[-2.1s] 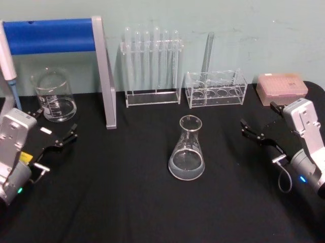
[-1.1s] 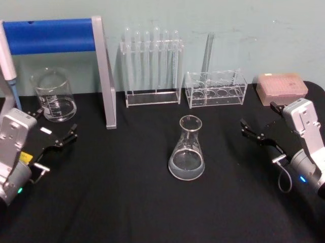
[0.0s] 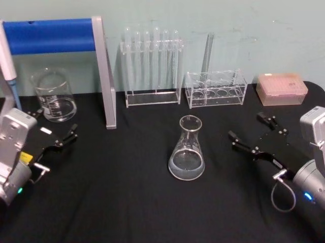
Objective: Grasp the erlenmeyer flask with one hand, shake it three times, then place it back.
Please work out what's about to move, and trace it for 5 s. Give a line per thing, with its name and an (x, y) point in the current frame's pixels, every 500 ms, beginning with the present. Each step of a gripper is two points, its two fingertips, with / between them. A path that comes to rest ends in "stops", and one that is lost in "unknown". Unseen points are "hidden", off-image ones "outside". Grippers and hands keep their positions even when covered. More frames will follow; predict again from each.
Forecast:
glass erlenmeyer flask: (187, 150) (187, 150) (187, 150) (187, 150) (187, 150) (187, 150) (187, 150) (188, 150) (190, 147) (190, 136) (191, 126)
robot's right gripper: (232, 133)/(260, 115) (210, 145)/(235, 126) (193, 144)/(217, 125) (182, 141)/(204, 122) (174, 137)/(197, 118) (174, 133)/(197, 115) (174, 133)/(198, 115) (178, 130)/(193, 117) (181, 128)/(191, 119) (182, 106)/(193, 98) (184, 97)/(196, 89)

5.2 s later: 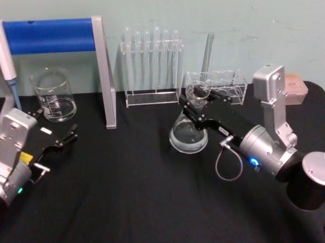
glass erlenmeyer flask: (191, 121) (167, 134) (148, 148) (156, 143) (187, 120) (213, 106) (210, 108) (188, 121) (169, 134) (158, 141) (187, 120)
robot's right gripper: (183, 97)/(195, 89) (156, 110)/(168, 101) (132, 128)/(143, 116) (141, 121)/(152, 111) (186, 91)/(199, 84) (212, 79)/(225, 74) (222, 77)/(236, 72) (182, 94)/(195, 87) (147, 118)/(159, 107) (146, 119)/(157, 108) (178, 96)/(191, 88)

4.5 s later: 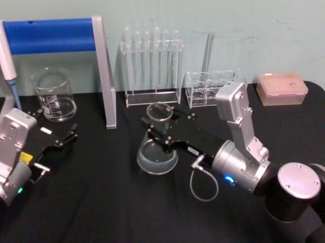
glass erlenmeyer flask: (158, 141) (187, 120) (211, 107) (227, 101) (210, 110) (190, 120) (165, 137) (153, 148) (162, 139) (194, 118) (220, 104)
robot's right gripper: (146, 119)/(157, 108) (178, 96)/(191, 88) (204, 83)/(218, 77) (223, 77)/(237, 73) (214, 81)/(228, 76) (180, 96)/(193, 89) (150, 117)/(162, 107) (134, 132)/(145, 120) (150, 117)/(162, 107) (188, 92)/(200, 85) (216, 80)/(230, 74)

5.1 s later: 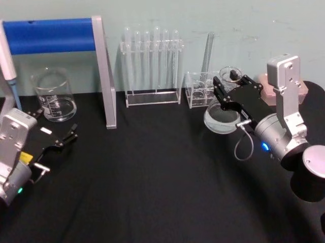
glass erlenmeyer flask: (224, 102) (212, 108) (201, 115) (190, 121) (184, 129) (182, 137) (179, 145) (179, 150) stops
robot's right gripper: (218, 79)/(232, 74) (204, 85)/(217, 79) (184, 95)/(197, 88) (178, 99)/(190, 91) (175, 108)/(186, 100) (171, 119)/(183, 110) (169, 125)/(180, 116) (168, 129)/(179, 120) (168, 130)/(179, 121) (166, 132)/(182, 119) (162, 135)/(186, 116)

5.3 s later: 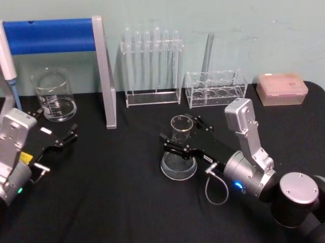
robot's right gripper: (163, 135)/(187, 116) (174, 144)/(198, 125) (196, 148)/(219, 128) (224, 121)/(252, 108) (224, 113)/(253, 100) stops

